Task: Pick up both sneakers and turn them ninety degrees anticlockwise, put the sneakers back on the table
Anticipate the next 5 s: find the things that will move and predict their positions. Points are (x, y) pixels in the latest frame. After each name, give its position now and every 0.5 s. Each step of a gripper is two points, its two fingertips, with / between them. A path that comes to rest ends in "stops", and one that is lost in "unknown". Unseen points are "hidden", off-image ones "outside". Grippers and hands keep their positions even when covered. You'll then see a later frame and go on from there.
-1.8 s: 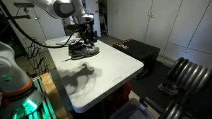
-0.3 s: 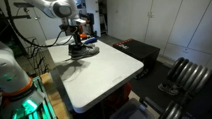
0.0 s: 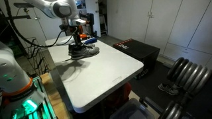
gray and black sneaker: (85, 53) (85, 53) (85, 53) (85, 53) (85, 53) (85, 52) (86, 51) (86, 50) (86, 46) (85, 42) (84, 41)
gray and black sneaker: (81, 49) (81, 49) (81, 49) (81, 49) (81, 49) (81, 49) (82, 48) (83, 47) (81, 44) (80, 41) (79, 40)
gripper: (80, 47)/(77, 44) (78, 45)/(76, 43) (77, 48)/(74, 45) (77, 49)/(74, 46) (78, 51)/(75, 48) (78, 51)/(77, 50) (78, 51)/(77, 50) (79, 48)/(78, 48) (79, 41)/(78, 41) (80, 40)/(79, 40) (80, 41)/(78, 41)

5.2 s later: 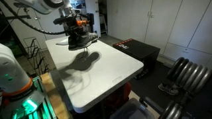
gray and black sneaker: (83, 41) (84, 42) (88, 44) (91, 43) (90, 46) (90, 48) (91, 49) (91, 51) (92, 54) stops
gray and black sneaker: (79, 41) (79, 42) (82, 45) (81, 46) (79, 48) (79, 50) (80, 52) (81, 54) (81, 56) stops
gripper: (81, 41)/(79, 41) (81, 41)/(79, 42) (86, 44)/(84, 45) (88, 43)/(86, 44) (86, 47)/(84, 48) (86, 49)/(84, 50) (87, 51)/(85, 52) (89, 51)/(85, 53) (92, 44)/(84, 48) (88, 35)/(77, 38) (82, 31)/(72, 32)

